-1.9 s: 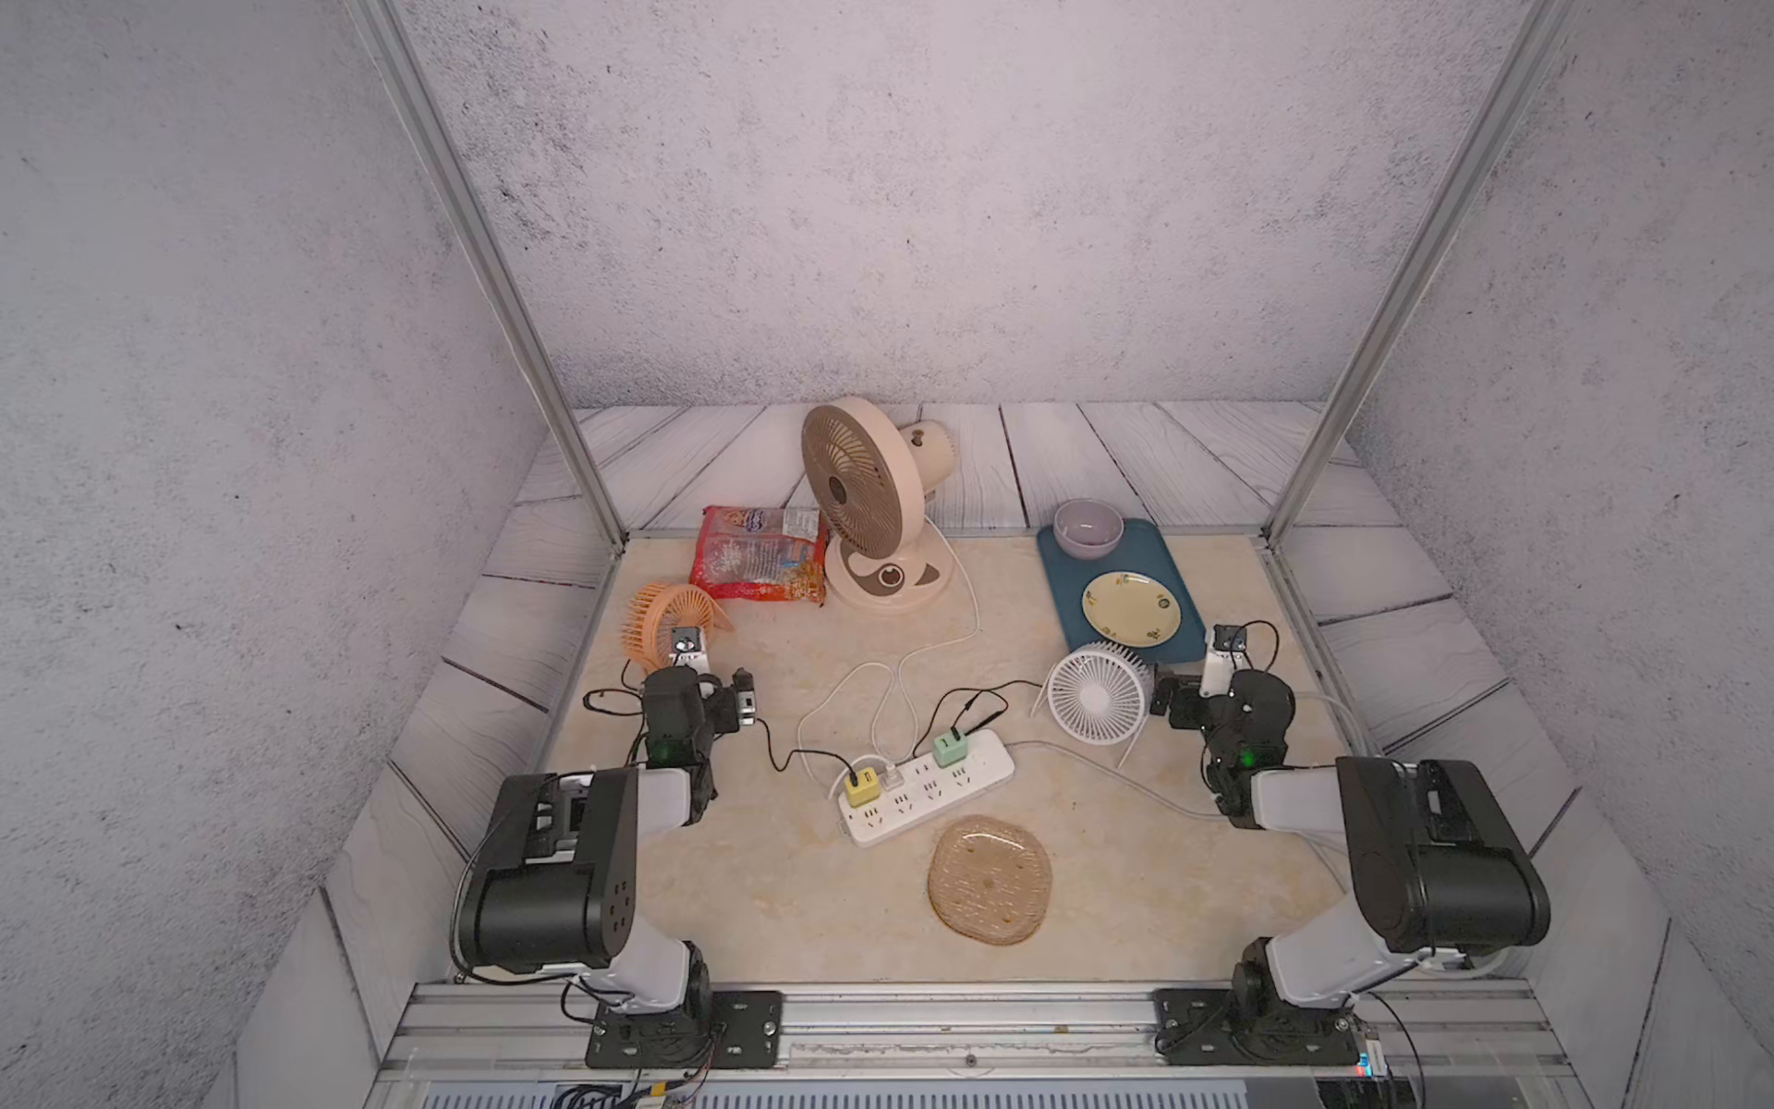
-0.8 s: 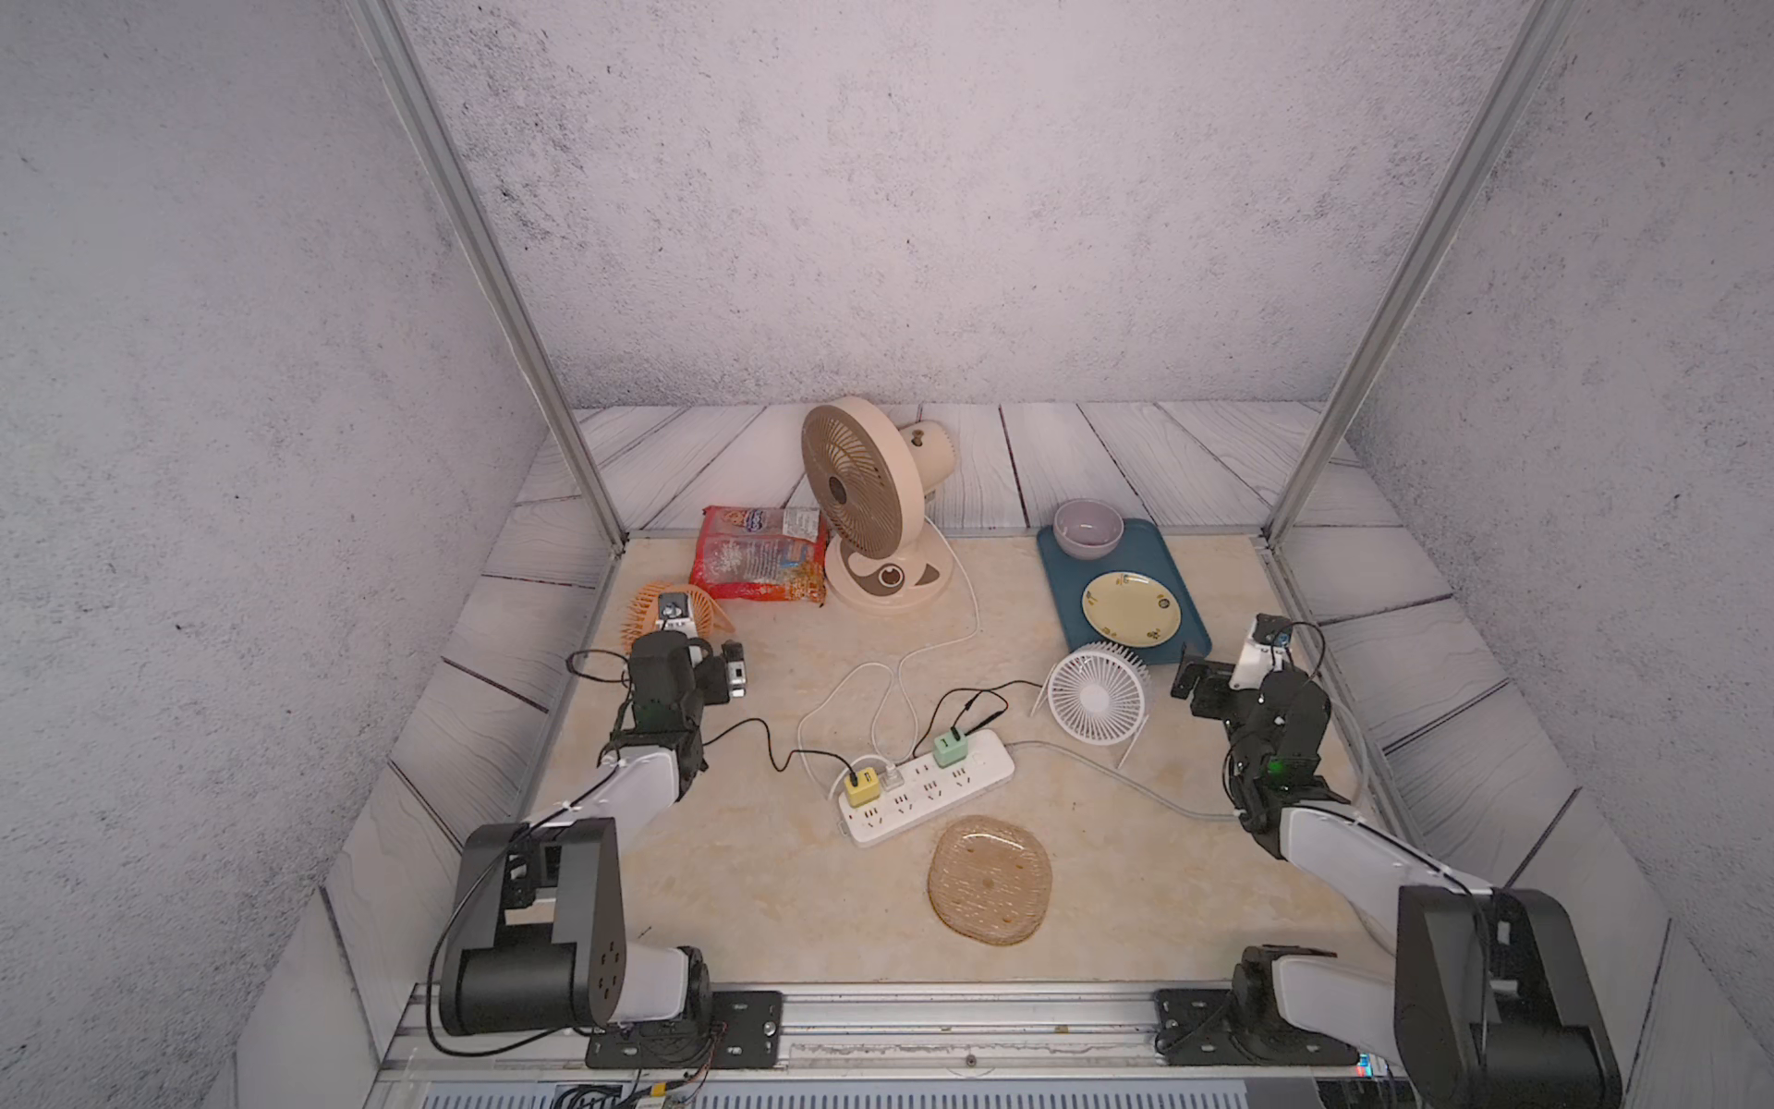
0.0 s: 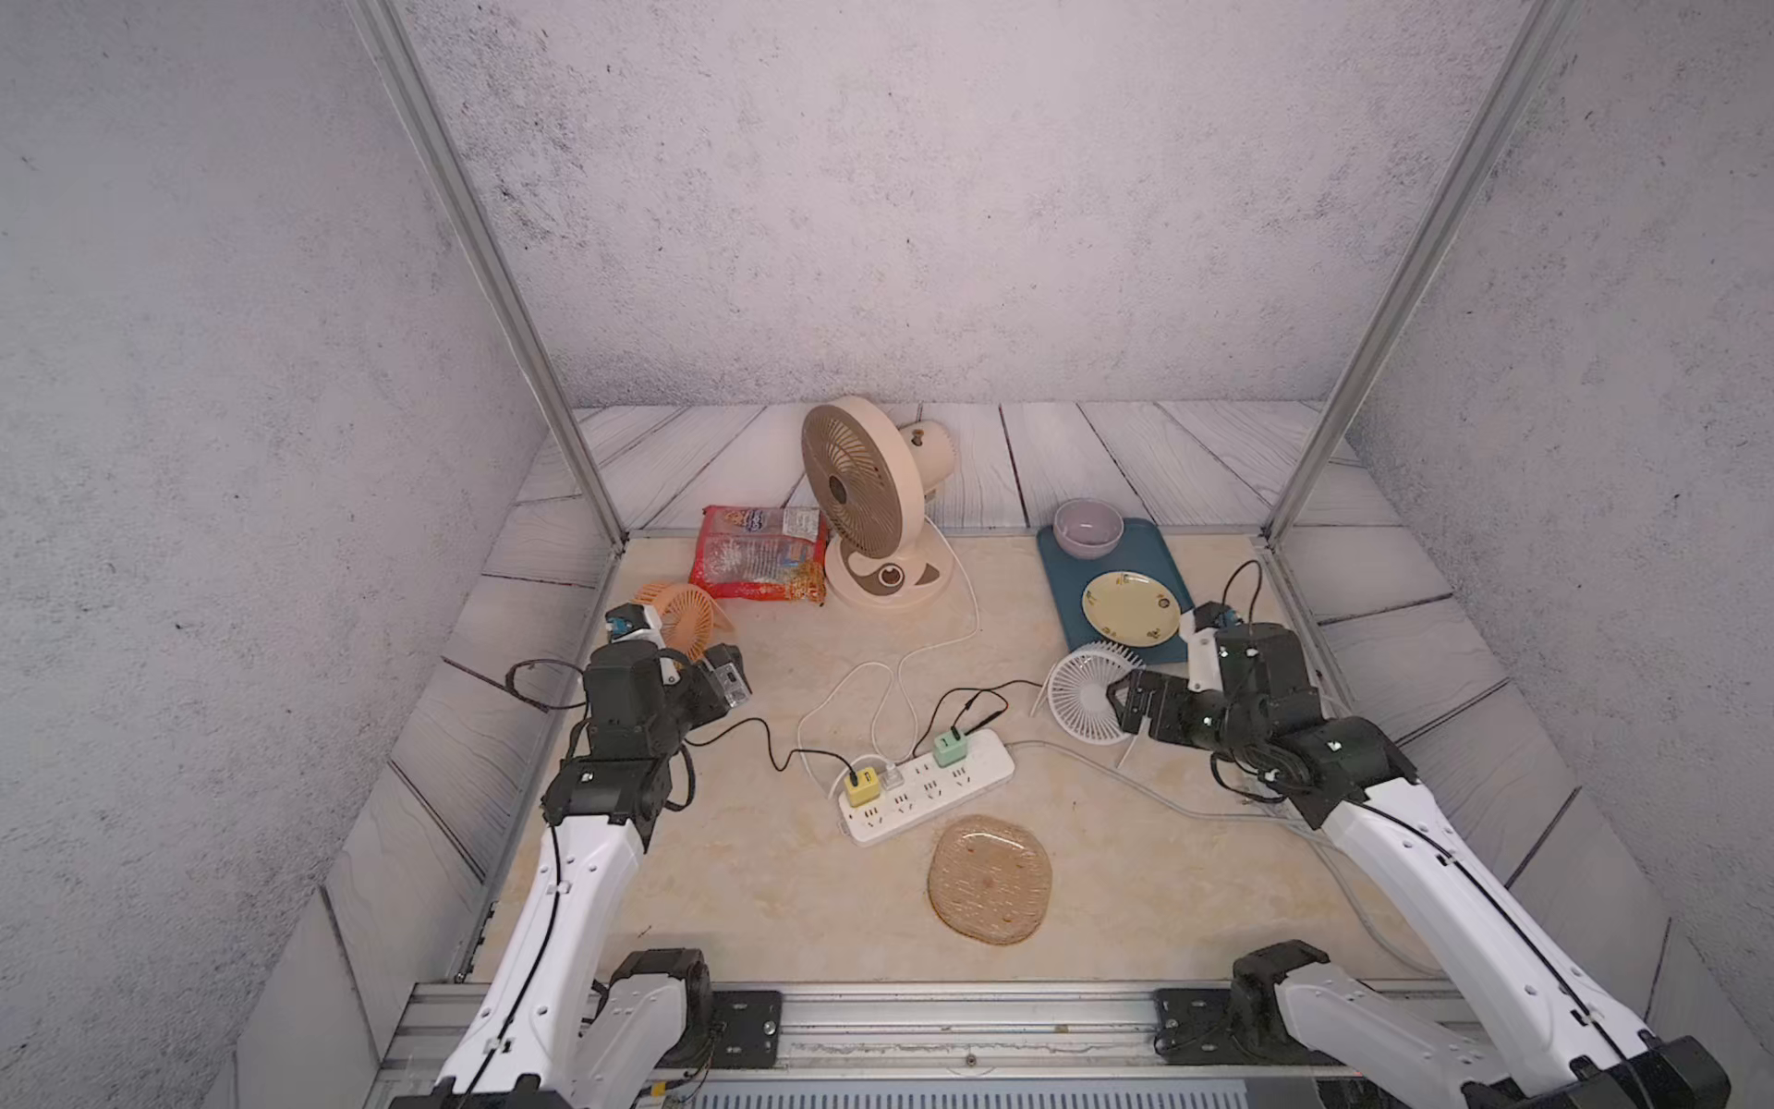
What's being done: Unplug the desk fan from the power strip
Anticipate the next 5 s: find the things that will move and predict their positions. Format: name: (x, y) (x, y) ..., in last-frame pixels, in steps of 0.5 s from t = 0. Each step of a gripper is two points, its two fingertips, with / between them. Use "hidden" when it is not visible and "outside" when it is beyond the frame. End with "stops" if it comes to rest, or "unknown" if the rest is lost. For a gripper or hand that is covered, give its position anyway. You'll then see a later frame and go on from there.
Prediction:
translucent brown plate: (990, 879) (990, 879) (990, 879) (987, 872) (1007, 735) (1029, 643) (1031, 603) stops
robot's left gripper: (670, 678)/(737, 650) (721, 750)/(784, 725) (707, 777)/(771, 751) (701, 784)/(765, 756) (685, 787)/(748, 750) (697, 788)/(758, 748) (700, 790)/(761, 748) (689, 800)/(750, 753) (702, 828)/(750, 777) (731, 863)/(767, 812) (754, 835)/(793, 790)
robot's right gripper: (1113, 692)/(1181, 707) (1070, 864)/(1129, 873) (1038, 877)/(1068, 883) (1041, 872)/(1042, 872) (1065, 756)/(1067, 756) (1089, 591)/(1090, 591) (1077, 609)/(1079, 609) (1070, 595)/(1102, 606) (1041, 591)/(1086, 597) (1001, 767)/(1046, 753) (969, 764)/(1020, 752)

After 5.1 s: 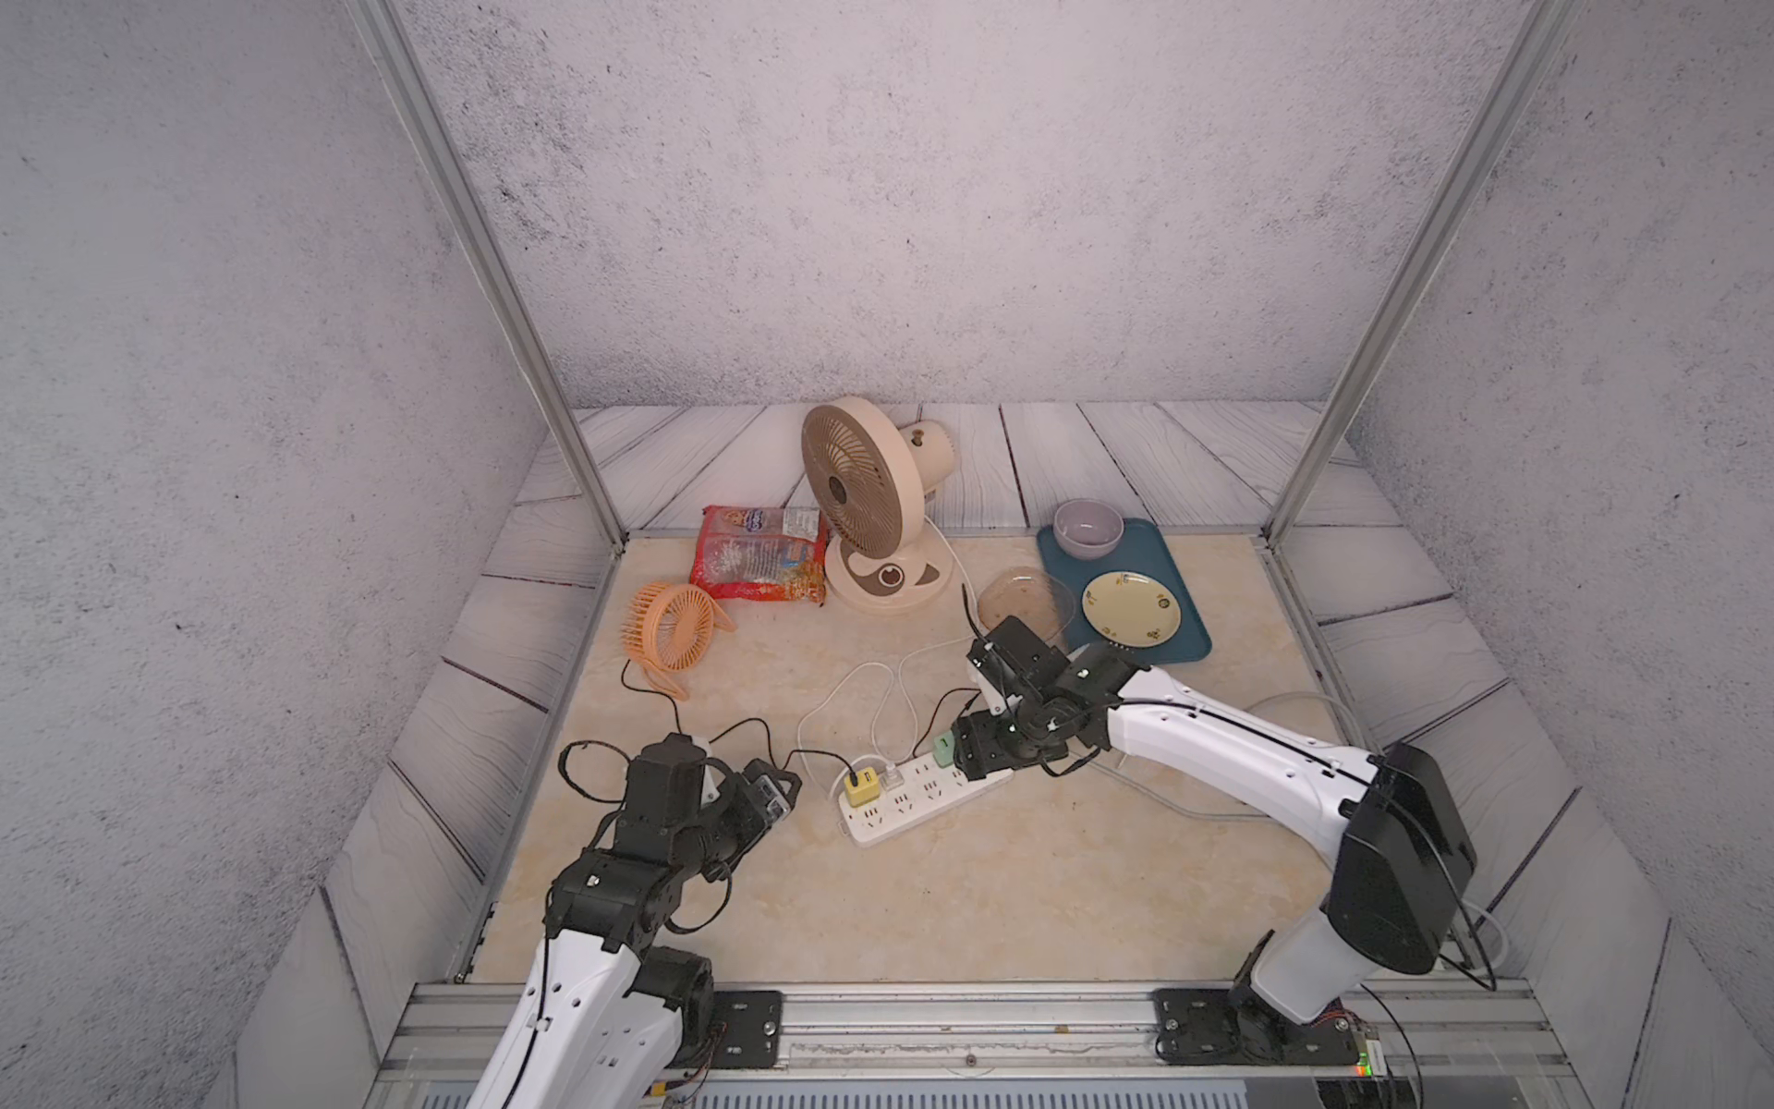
robot's left gripper: (758, 821)/(798, 779) (764, 781)/(810, 748) (764, 785)/(812, 754) (765, 780)/(813, 750) (765, 776)/(814, 747) (765, 774)/(813, 746) (763, 780)/(812, 753) (761, 783)/(812, 756) (758, 786)/(809, 758) (771, 800)/(820, 772) (803, 855)/(849, 824)
robot's right gripper: (959, 761)/(1013, 749) (942, 747)/(994, 731) (956, 725)/(982, 717) (950, 726)/(968, 721) (955, 728)/(961, 726) (957, 727)/(958, 727) (961, 727)/(962, 727) (964, 733)/(983, 727) (948, 751)/(994, 734) (944, 752)/(979, 737) (946, 753)/(971, 742)

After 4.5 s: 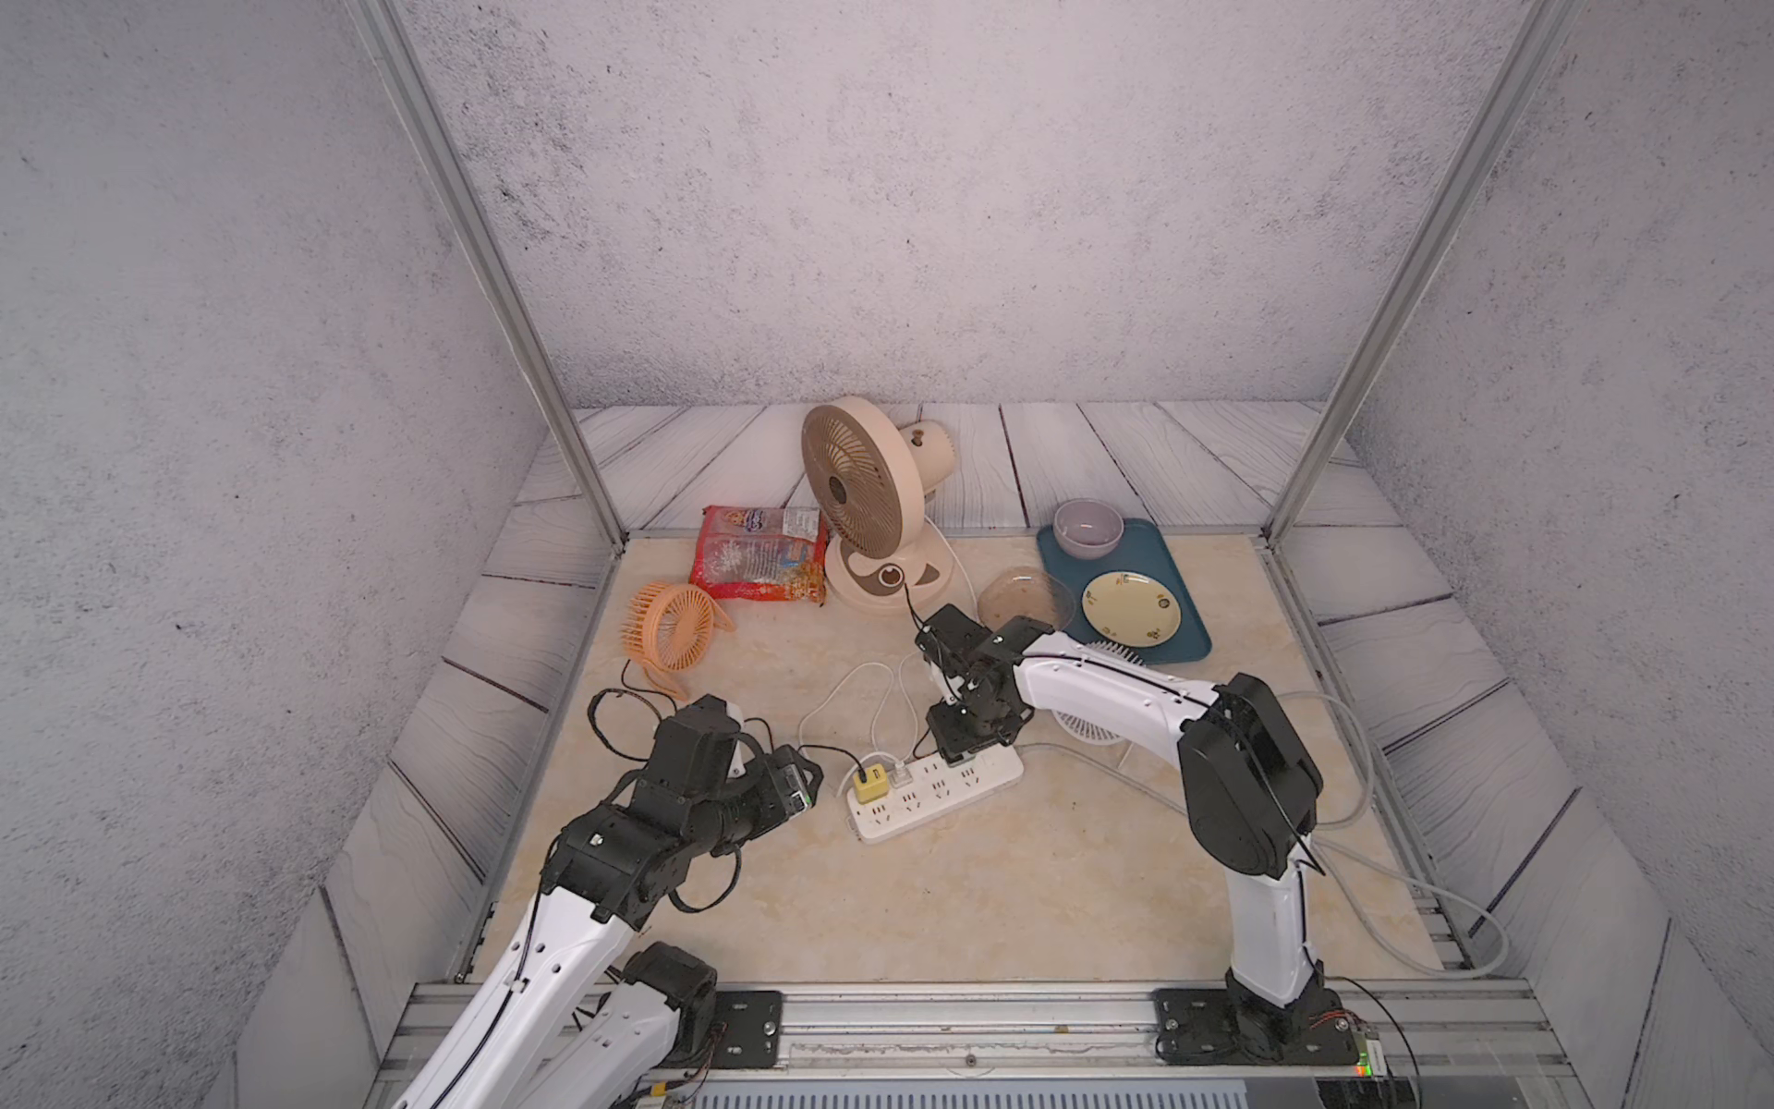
robot's left gripper: (771, 800)/(820, 772) (803, 855)/(849, 824) (812, 852)/(843, 821) (820, 856)/(846, 826) (844, 854)/(864, 830) (850, 858)/(865, 836) (857, 859)/(874, 835) stops
robot's right gripper: (944, 752)/(979, 737) (946, 753)/(971, 742) (929, 763)/(954, 752) (924, 767)/(949, 756) (926, 766)/(951, 755) (931, 761)/(956, 750) (940, 763)/(965, 750) (944, 758)/(969, 746) (925, 747)/(949, 733) (958, 660)/(984, 652) (975, 656)/(1000, 651)

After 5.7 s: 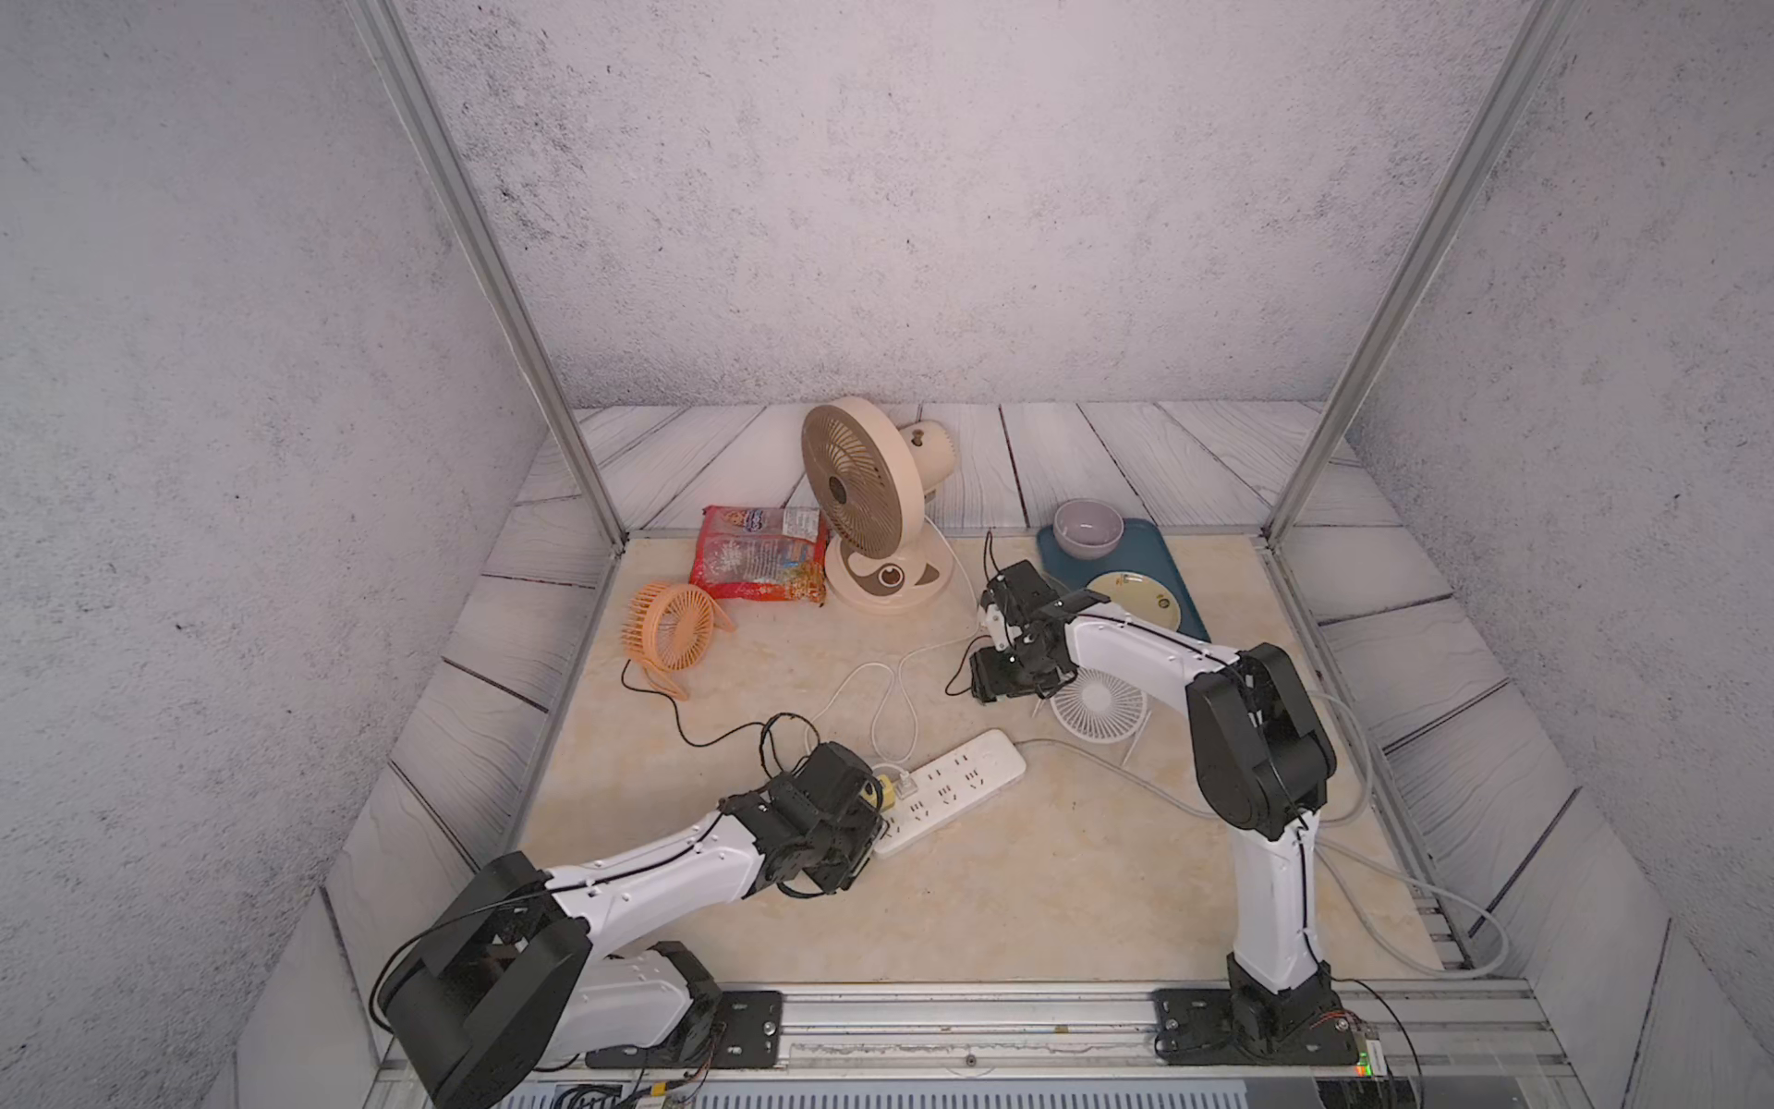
white power strip: (942, 793) (912, 819) (901, 832) (901, 835) (901, 835) (900, 836) (898, 837) (895, 828) (891, 816) stops
white fan plug: (904, 782) (874, 806) (862, 814) (862, 815) (862, 815) (861, 816) (860, 818) hidden hidden hidden hidden
yellow plug adapter: (876, 793) (847, 814) (833, 822) (832, 823) (832, 823) (830, 823) (829, 823) (827, 809) (825, 791) (823, 774) (826, 774)
robot's left gripper: (863, 863)/(882, 834) (792, 898)/(825, 858) (739, 909)/(763, 867) (749, 903)/(770, 866) (759, 910)/(783, 875) (762, 908)/(787, 873) (764, 908)/(788, 872) (763, 904)/(785, 867) (774, 881)/(794, 843) (812, 844)/(828, 806) (833, 840)/(845, 806)
robot's right gripper: (975, 692)/(1011, 686) (963, 654)/(1016, 644) (930, 744)/(967, 716) (877, 803)/(896, 771) (862, 812)/(872, 787) (858, 819)/(862, 806) (857, 821)/(860, 811) (853, 809)/(856, 803) (852, 776)/(855, 771) stops

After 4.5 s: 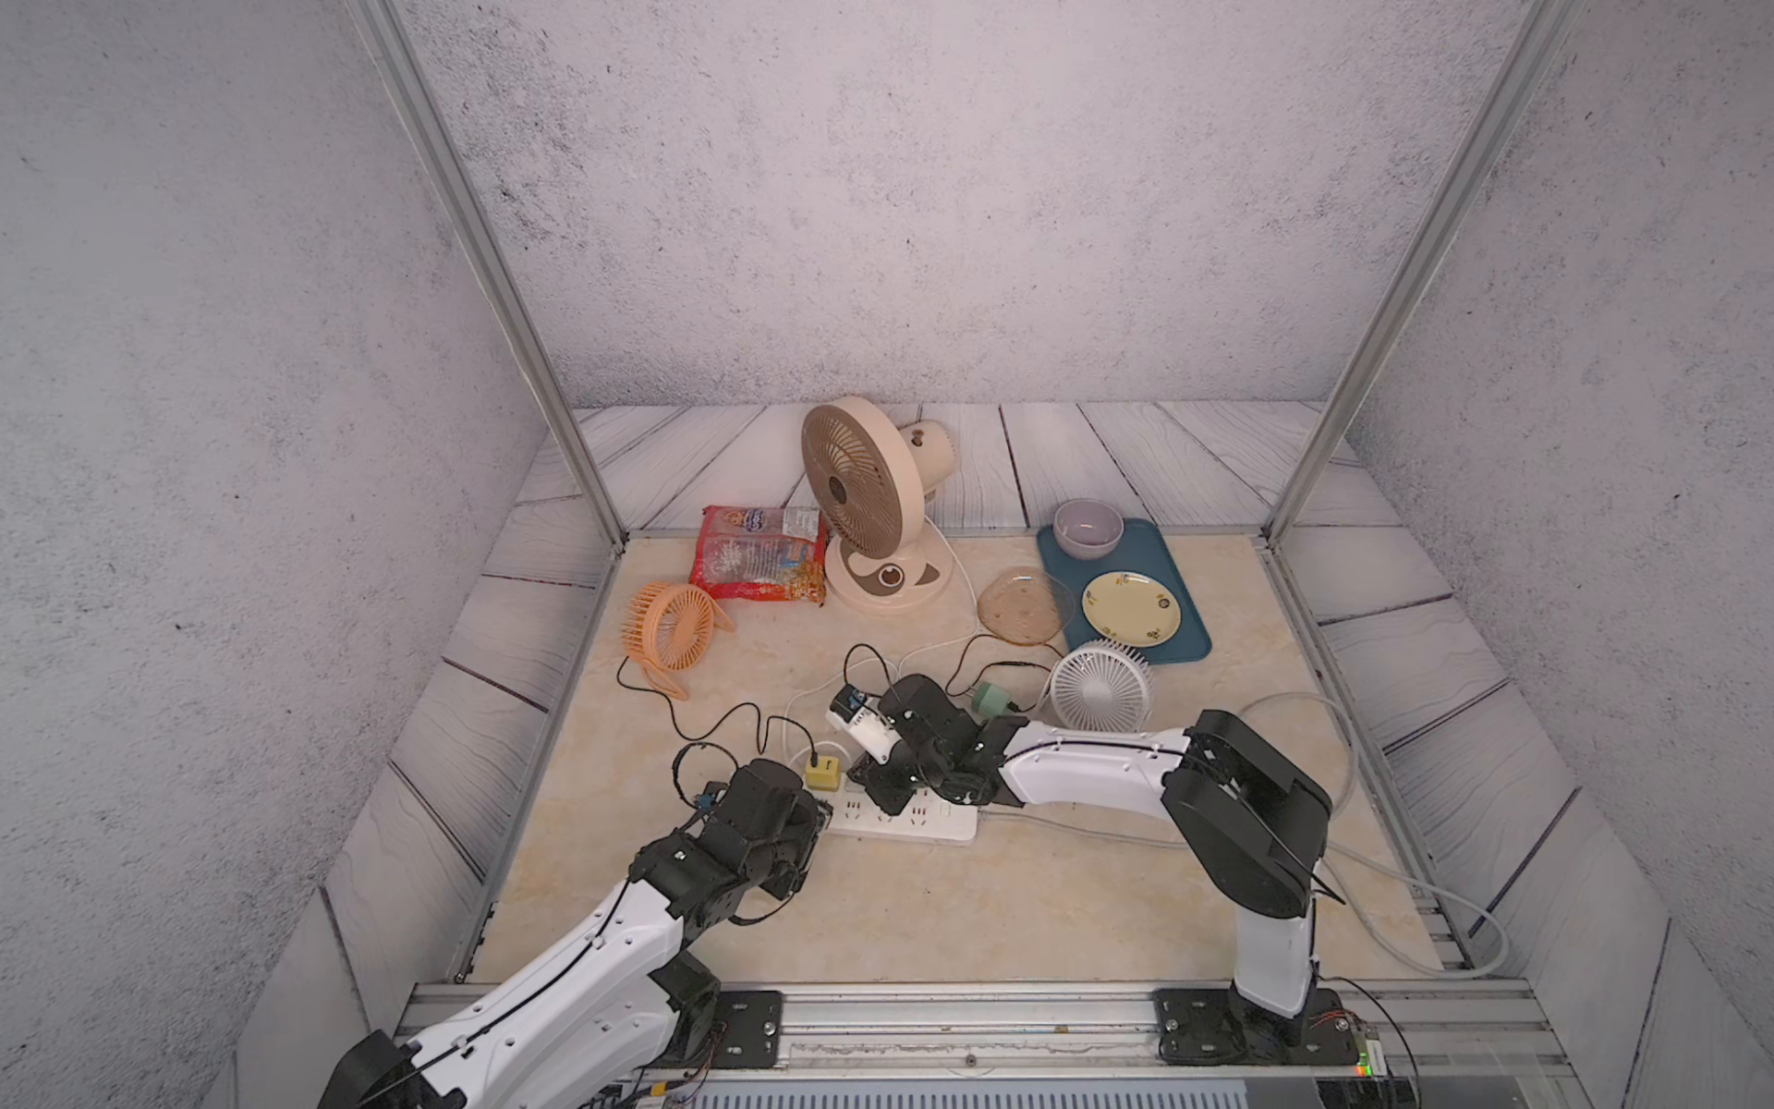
white fan plug: hidden hidden hidden hidden hidden hidden (859, 704) (873, 660) (925, 604) (919, 642) hidden
robot's left gripper: (812, 844)/(828, 806) (833, 840)/(845, 806) (832, 850)/(843, 813) (850, 847)/(859, 811) (853, 850)/(860, 816) (857, 850)/(864, 815) (863, 849)/(871, 813) (859, 855)/(866, 819) (856, 860)/(863, 821) (841, 865)/(858, 819) (761, 830)/(786, 783)
robot's right gripper: (852, 775)/(855, 771) (851, 777)/(855, 772) (851, 778)/(855, 773) (860, 778)/(863, 773) (862, 775)/(866, 771) (866, 776)/(870, 771) (864, 749)/(867, 744) (864, 676)/(869, 672) (931, 623)/(936, 622) (916, 647)/(931, 645) (902, 613)/(942, 599)

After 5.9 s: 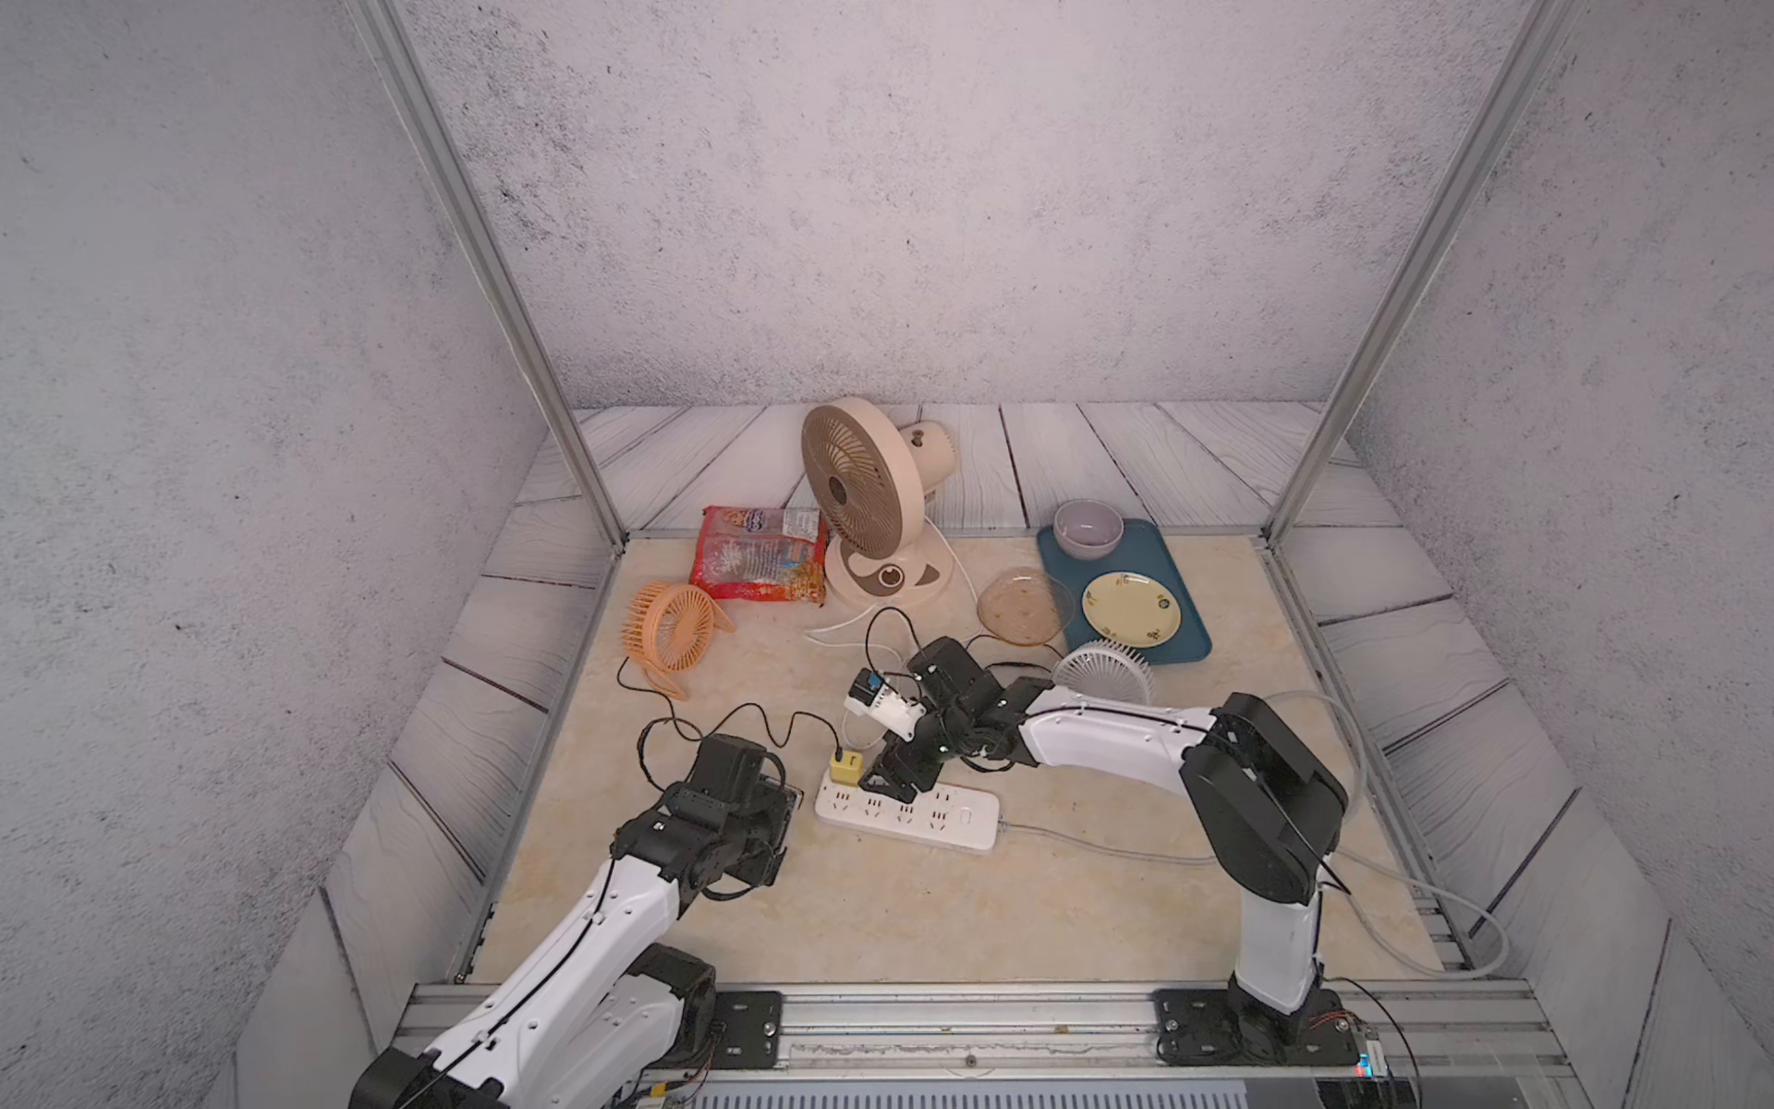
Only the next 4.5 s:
yellow plug adapter: (848, 768) (845, 768) (837, 768) (828, 775) (826, 776) (826, 776) (828, 774) (834, 768) (810, 714) (795, 682)
robot's left gripper: (783, 844)/(799, 795) (781, 840)/(793, 793) (785, 851)/(797, 804) (800, 856)/(810, 811) (809, 852)/(817, 813) (816, 852)/(822, 814) (825, 845)/(832, 806) (826, 841)/(832, 808) (827, 841)/(832, 809) (768, 851)/(786, 803)
robot's right gripper: (862, 785)/(885, 743) (849, 776)/(863, 749) (841, 771)/(847, 758) (830, 782)/(837, 767) (824, 785)/(831, 769) (824, 782)/(831, 767) (829, 780)/(836, 765) (829, 778)/(837, 762) (804, 709)/(814, 692) (799, 684)/(810, 673)

